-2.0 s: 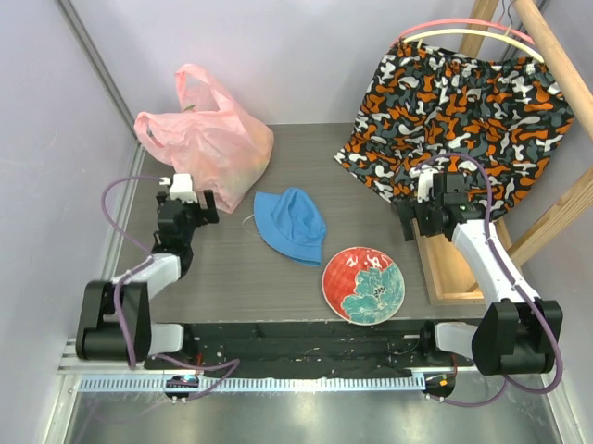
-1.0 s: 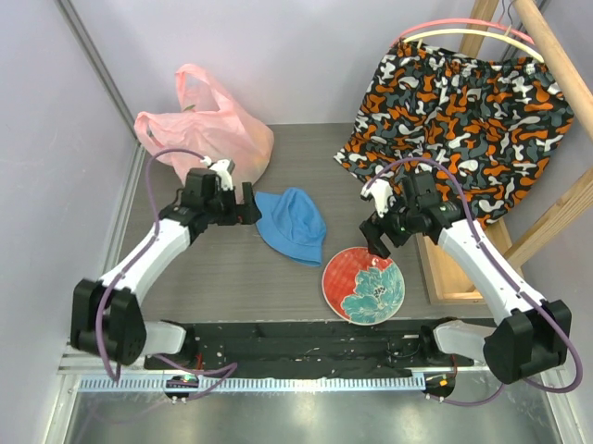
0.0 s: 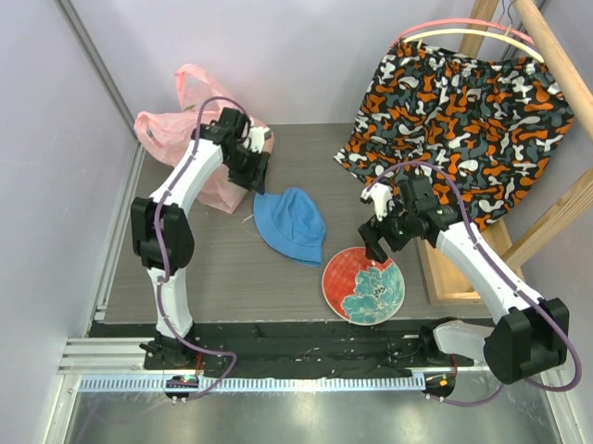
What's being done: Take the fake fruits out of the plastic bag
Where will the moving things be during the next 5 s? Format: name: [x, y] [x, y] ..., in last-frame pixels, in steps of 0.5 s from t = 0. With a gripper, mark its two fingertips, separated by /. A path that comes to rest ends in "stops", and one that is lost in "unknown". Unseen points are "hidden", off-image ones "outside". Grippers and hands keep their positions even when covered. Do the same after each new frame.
blue bucket hat: [291, 226] [291, 226] [291, 226] [291, 226] [291, 227] [287, 237] [278, 240] [275, 239] [275, 239] [274, 239] [263, 241]
red and teal plate: [363, 286] [363, 286] [363, 286] [363, 286] [363, 286] [363, 286] [363, 286] [363, 286] [363, 286] [360, 284] [346, 268]
robot's left gripper: [253, 190]/[265, 193] [277, 220]/[277, 220] [244, 247]/[244, 247] [281, 197]/[281, 197] [278, 207]/[278, 207] [276, 235]/[276, 235] [221, 267]/[221, 267] [192, 260]/[199, 262] [239, 240]/[241, 242] [244, 249]/[244, 250] [216, 275]/[217, 275]
robot's right gripper: [367, 255]/[386, 235] [368, 247]/[387, 227] [367, 246]/[387, 225] [366, 243]/[386, 222] [368, 242]/[388, 222] [368, 240]/[388, 220] [362, 245]/[377, 221] [360, 273]/[365, 245] [369, 253]/[375, 230] [371, 259]/[372, 256] [354, 236]/[355, 234]

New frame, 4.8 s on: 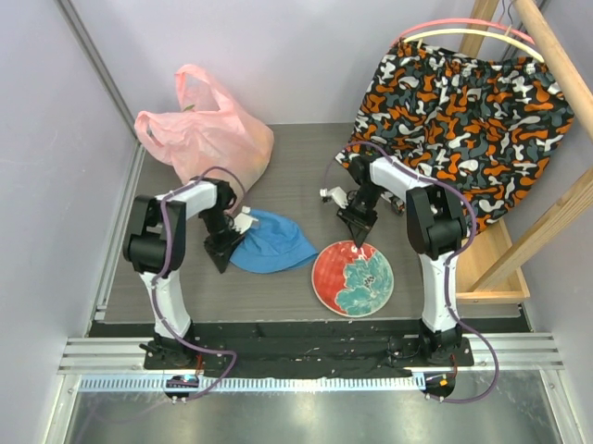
pink plastic bag: [208, 141] [208, 141] [208, 141] [208, 141] [208, 141] [208, 141] [210, 141] [212, 141] [213, 143] [215, 148] [222, 165]
blue bucket hat: [270, 241] [253, 241] [253, 240] [245, 242] [201, 263] [181, 270] stops
red and teal plate: [352, 278] [337, 248] [336, 236] [326, 237] stops
robot's left gripper: [222, 271]/[223, 272] [173, 277]/[174, 277] [216, 236]/[224, 243] [229, 233]/[237, 238] [186, 272]/[194, 276] [152, 172]/[176, 176] [146, 136]/[167, 116] [160, 132]/[172, 108] [161, 120]/[173, 100] [174, 124]/[174, 124] [187, 182]/[187, 182]
robot's right gripper: [358, 245]/[359, 244] [348, 217]/[349, 216] [358, 219]/[363, 214] [362, 219]/[372, 208] [354, 220]/[363, 208] [348, 224]/[357, 212] [343, 210]/[363, 189] [345, 209]/[365, 188] [340, 216]/[359, 194] [331, 203]/[350, 181] [296, 141]/[317, 118]

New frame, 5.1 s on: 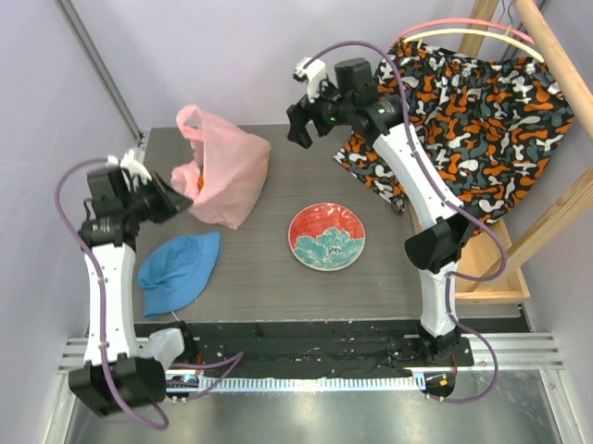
pink plastic bag: [223, 168] [220, 189] [221, 191] [224, 161] [259, 155] [275, 159] [241, 133] [220, 127] [246, 189] [246, 197] [247, 197]
small orange fake pineapple: [200, 181] hidden [203, 185] hidden hidden hidden hidden [201, 119] [220, 184] [220, 192] [223, 193]
robot's left gripper: [191, 200]/[191, 200] [197, 240]/[197, 240] [195, 246]/[195, 246] [190, 147]/[190, 147] [200, 108]/[200, 108] [209, 132]/[209, 132] [164, 64]/[164, 64] [188, 183]/[188, 183] [212, 249]/[212, 249] [211, 236]/[211, 236] [212, 238]/[212, 238]
robot's right gripper: [286, 139]/[306, 116] [199, 183]/[213, 154] [201, 160]/[222, 139] [256, 91]/[256, 91] [303, 99]/[303, 99] [296, 125]/[296, 125] [274, 72]/[274, 72] [287, 142]/[287, 142] [292, 214]/[312, 200] [242, 221]/[251, 209] [225, 205]/[243, 193]

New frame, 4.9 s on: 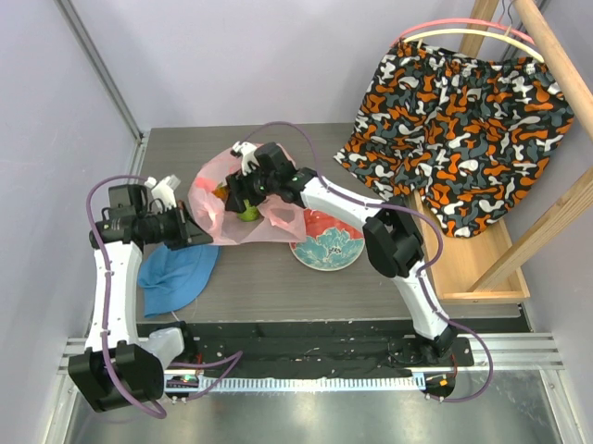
pink plastic bag: [246, 197] [247, 197] [247, 198] [249, 199] [249, 197] [249, 196] [249, 196] [248, 196] [247, 196] [250, 192] [265, 197]
round green fake fruit: [247, 209] [248, 213] [247, 217] [241, 196] [317, 204] [347, 219] [342, 222] [335, 225] [330, 228] stops
robot's right gripper: [226, 208]/[242, 197] [228, 209]/[248, 196] [237, 219]/[254, 208] [231, 202]/[244, 187] [311, 200]/[326, 183] [339, 227]/[350, 209] [331, 226]/[347, 203] [252, 217]/[263, 191] [267, 231]/[275, 212] [292, 191]/[292, 191] [343, 169]/[356, 164]

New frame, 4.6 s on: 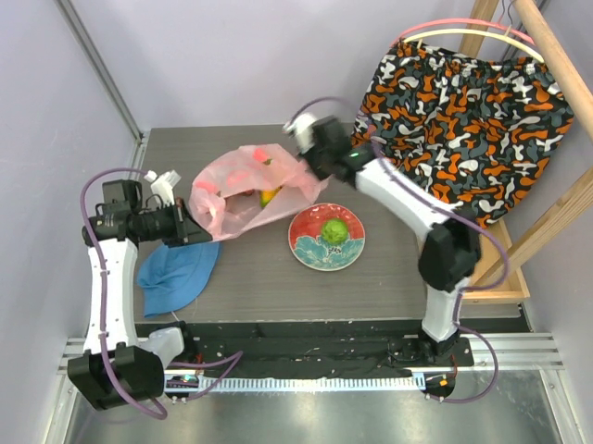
pink plastic bag: [252, 191] [268, 199] [285, 208] [287, 209] [286, 209] [273, 208] [267, 206] [268, 207] [266, 205] [268, 205] [272, 208]
red and teal plate: [326, 237] [326, 237] [326, 237] [326, 237] [326, 237] [326, 237] [326, 237] [326, 237] [326, 237] [330, 239] [341, 246]
round green fake fruit: [334, 231] [333, 231] [332, 231] [332, 232] [332, 232] [334, 232] [334, 232] [333, 232] [333, 232] [337, 234] [348, 238]
orange-green fake mango: [270, 194] [276, 202] [283, 210] [283, 211] [282, 212] [283, 211] [285, 208] [285, 208] [285, 206] [286, 210] [289, 219]
robot's left gripper: [211, 236]/[211, 236] [219, 249]/[219, 249] [234, 247]/[244, 251] [254, 240]/[266, 244] [238, 230]/[238, 230] [239, 244]/[239, 244] [239, 244]/[239, 244] [238, 241]/[238, 241] [237, 240]/[237, 240] [237, 238]/[237, 238] [235, 234]/[235, 234]
robot's right gripper: [315, 168]/[315, 167] [331, 175]/[347, 168] [295, 180]/[310, 161] [301, 196]/[316, 179] [285, 215]/[295, 204] [266, 213]/[288, 198] [274, 203]/[276, 201] [270, 214]/[289, 198] [268, 212]/[289, 196] [280, 212]/[285, 208] [273, 196]/[273, 196]

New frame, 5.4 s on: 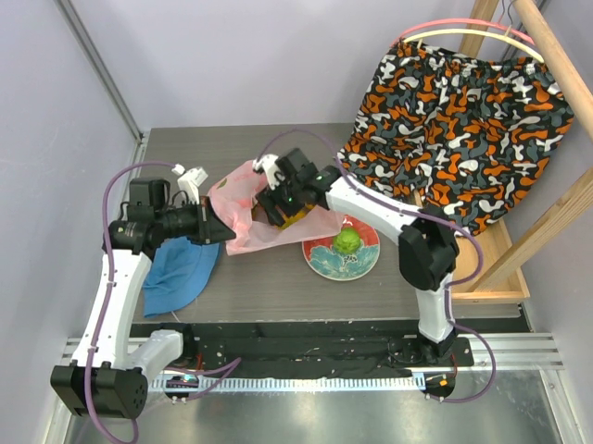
pink plastic bag: [272, 209] [272, 211] [272, 214] [276, 216] [280, 219] [279, 221] [276, 222] [281, 216] [290, 206] [295, 205] [295, 204]
orange-green fake mango: [292, 217] [285, 219] [278, 220] [277, 228] [277, 236] [276, 236] [274, 234] [279, 230] [285, 225] stops
yellow fake fruit: [309, 200] [309, 202] [310, 204] hidden hidden hidden hidden [306, 212] [307, 213] [309, 210] [310, 208]
robot's left gripper: [235, 233]/[235, 233] [235, 235]/[235, 235] [237, 241]/[237, 241] [237, 240]/[237, 240] [237, 241]/[237, 241] [237, 239]/[237, 239] [233, 243]/[233, 243] [236, 240]/[236, 240] [235, 236]/[240, 236] [252, 217]/[269, 217] [264, 228]/[264, 228]
robot's right gripper: [271, 221]/[287, 205] [285, 246]/[299, 229] [275, 221]/[286, 197] [289, 234]/[282, 209] [291, 232]/[278, 209] [282, 235]/[266, 215] [280, 218]/[279, 190] [298, 196]/[310, 178] [292, 211]/[305, 191] [292, 200]/[307, 178] [297, 200]/[312, 182]

